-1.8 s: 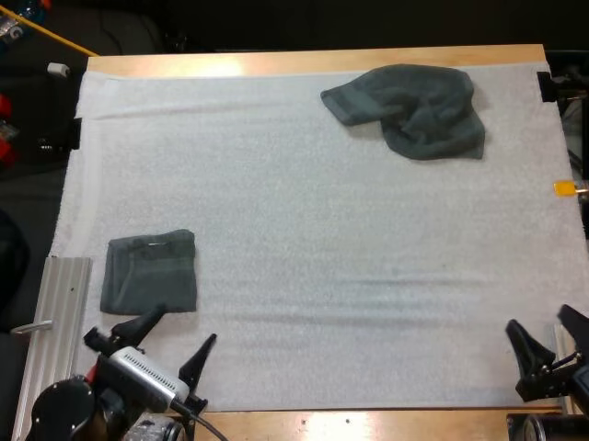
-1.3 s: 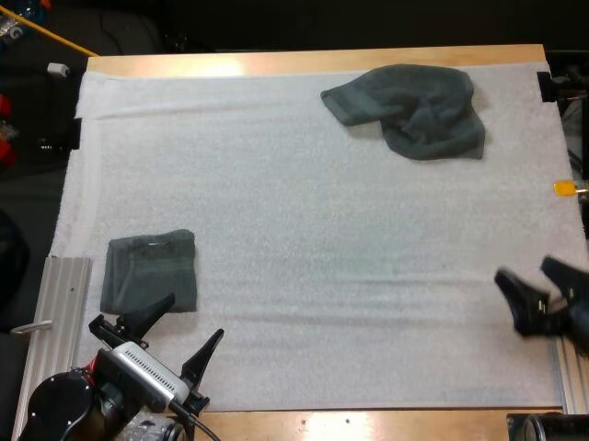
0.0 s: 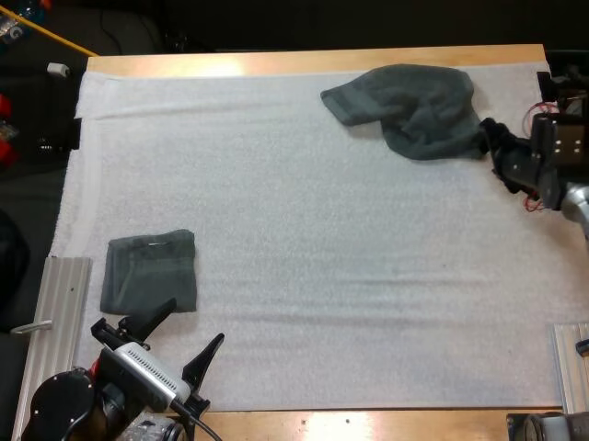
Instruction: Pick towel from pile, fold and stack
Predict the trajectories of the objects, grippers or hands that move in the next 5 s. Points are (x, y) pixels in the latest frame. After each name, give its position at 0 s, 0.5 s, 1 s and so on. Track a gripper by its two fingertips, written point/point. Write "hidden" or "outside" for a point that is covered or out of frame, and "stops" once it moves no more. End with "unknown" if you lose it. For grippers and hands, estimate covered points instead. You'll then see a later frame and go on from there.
dark gray towel: (416, 110) (416, 110) (416, 110) (415, 111) (405, 124) (381, 170) (353, 215) (332, 251) (329, 262) (329, 266) (329, 268)
robot's left gripper: (174, 309)/(217, 338) (175, 310)/(217, 338) (175, 310)/(217, 338) (175, 310)/(217, 338) (175, 310)/(217, 338) (175, 310)/(217, 338) (175, 310)/(217, 338) (175, 310)/(217, 338) (177, 322)/(218, 349) stops
robot's right gripper: (478, 141)/(507, 160) (470, 141)/(495, 161) (471, 130)/(491, 149) (476, 146)/(477, 147) (433, 170)/(434, 171) (377, 199)/(379, 198) (324, 243)/(325, 243) (292, 272)/(321, 251) (338, 286)/(375, 261) (397, 263)/(437, 251) (398, 276)/(437, 269)

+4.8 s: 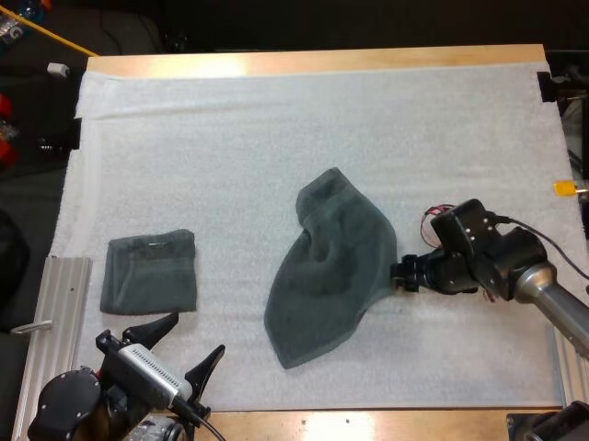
dark gray towel: (329, 268) (329, 268) (328, 268) (325, 267) (324, 267) (324, 267) (324, 267) (327, 270) (333, 276) (341, 282) (349, 288)
robot's left gripper: (177, 323)/(218, 349) (177, 323)/(218, 349) (177, 323)/(218, 349) (177, 323)/(218, 349) (177, 323)/(218, 349) (177, 323)/(218, 349) (177, 323)/(218, 349) (177, 323)/(218, 349) (179, 324)/(219, 351) (196, 322)/(232, 354) (241, 319)/(267, 353)
robot's right gripper: (402, 279)/(441, 268) (396, 282)/(434, 278) (383, 273)/(419, 273) (363, 280)/(393, 277) (345, 275)/(375, 274) (365, 273)/(398, 273) (357, 270)/(380, 272) (369, 264)/(378, 265) (392, 280)/(392, 280) (440, 302)/(440, 302) (455, 306)/(455, 306)

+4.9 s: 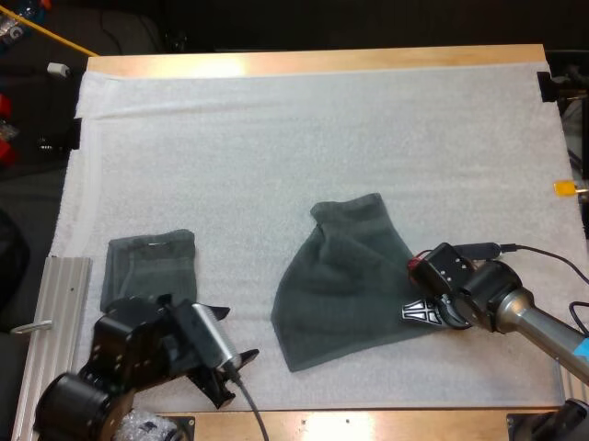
dark gray towel: (349, 288) (350, 288) (350, 288) (351, 288) (354, 288) (362, 284) (370, 280) (373, 289) (367, 302) (357, 300) (352, 287)
robot's left gripper: (231, 314)/(259, 348) (285, 336)/(302, 375) (306, 349)/(320, 388) (309, 353)/(321, 381) (314, 363)/(317, 370) (337, 342)/(340, 347) (325, 320)/(326, 321) (303, 331)/(304, 332) (279, 343)/(280, 345) (277, 312)/(278, 314) (278, 229)/(279, 230)
robot's right gripper: (453, 306)/(454, 306) (455, 306)/(456, 306) (455, 306)/(456, 306) (456, 307)/(457, 307) (458, 309)/(459, 309) (454, 291)/(454, 291) (472, 286)/(473, 286) (471, 277)/(471, 276) (477, 318)/(478, 318) (452, 290)/(452, 290) (415, 219)/(416, 219)

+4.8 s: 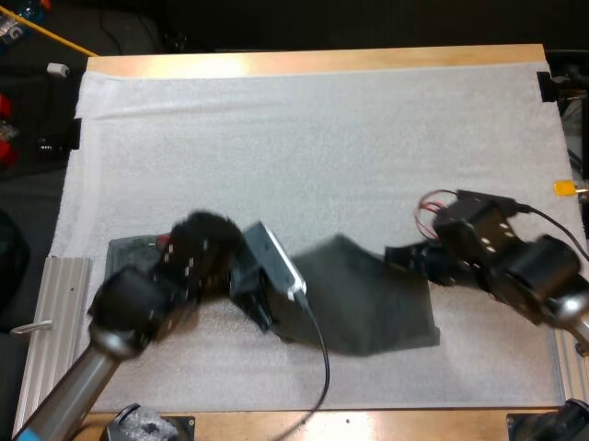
dark gray towel: (352, 299) (352, 268) (352, 243) (352, 236) stops
robot's left gripper: (279, 253)/(280, 254) (289, 206)/(290, 207) (302, 189)/(303, 190) (300, 173)/(302, 175) (269, 142)/(304, 158) (235, 163)/(275, 178) (211, 217)/(253, 230) (217, 261)/(255, 273) (226, 288)/(262, 296) (229, 290)/(265, 298) (230, 291)/(265, 298)
robot's right gripper: (413, 245)/(413, 245) (430, 188)/(431, 188) (427, 178)/(428, 178) (421, 162)/(422, 162) (397, 129)/(433, 132) (427, 171)/(469, 164) (466, 230)/(512, 220) (458, 260)/(501, 250) (440, 291)/(478, 287) (421, 295)/(453, 297) (415, 290)/(439, 295)

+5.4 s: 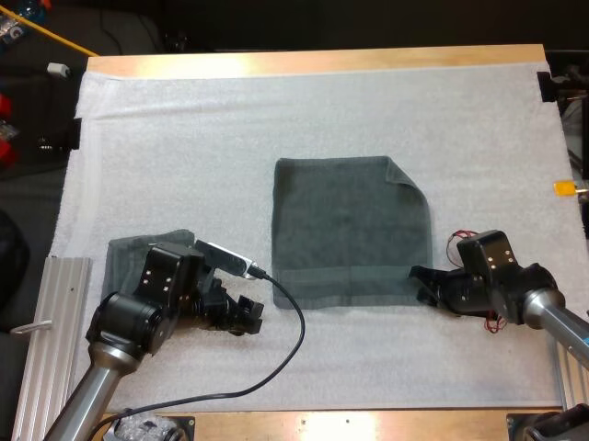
dark gray towel: (351, 233) (352, 234) (353, 234) (353, 235) (354, 235) (354, 238) (350, 246) (346, 254) (343, 259) (344, 253) (345, 248)
robot's left gripper: (230, 291)/(265, 298) (244, 286)/(278, 292) (269, 289)/(299, 291) (282, 292)/(310, 291) (289, 293)/(309, 292) (298, 292)/(300, 292) (281, 297)/(283, 297) (279, 305)/(281, 305) (298, 285)/(299, 285) (292, 245)/(294, 244) (289, 235)/(290, 233)
robot's right gripper: (425, 292)/(434, 294) (432, 293)/(434, 293) (432, 293)/(434, 293) (434, 296)/(436, 296) (434, 296)/(436, 296) (429, 299)/(431, 299) (433, 305)/(435, 305) (420, 295)/(422, 295) (400, 264)/(401, 265) (410, 250)/(412, 251) (405, 235)/(406, 236)

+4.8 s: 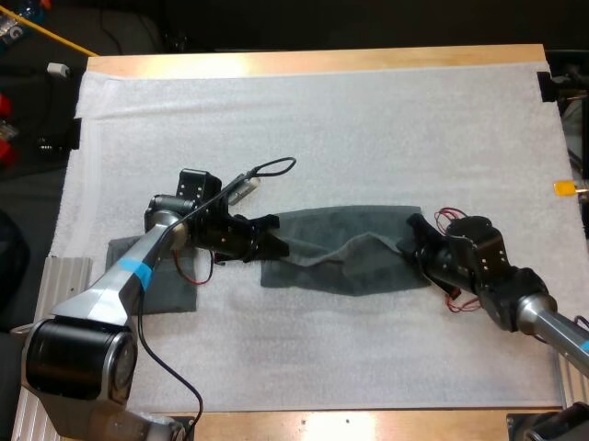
dark gray towel: (345, 250) (346, 246) (346, 245) (346, 244) (346, 244) (346, 244) (346, 244) (346, 244) (347, 245) (352, 247) (398, 260)
robot's left gripper: (290, 243)/(291, 242) (288, 229)/(289, 227) (280, 228)/(296, 216) (266, 213)/(291, 209) (246, 232)/(275, 234) (226, 264)/(257, 270) (223, 280)/(255, 285) (222, 284)/(254, 288) stops
robot's right gripper: (406, 240)/(408, 241) (418, 228)/(419, 229) (399, 198)/(416, 212) (392, 209)/(416, 215) (415, 247)/(447, 246) (438, 248)/(476, 243) (440, 256)/(473, 252) (417, 256)/(443, 258) (399, 256)/(421, 261) (420, 259)/(422, 259) (487, 276)/(488, 276)

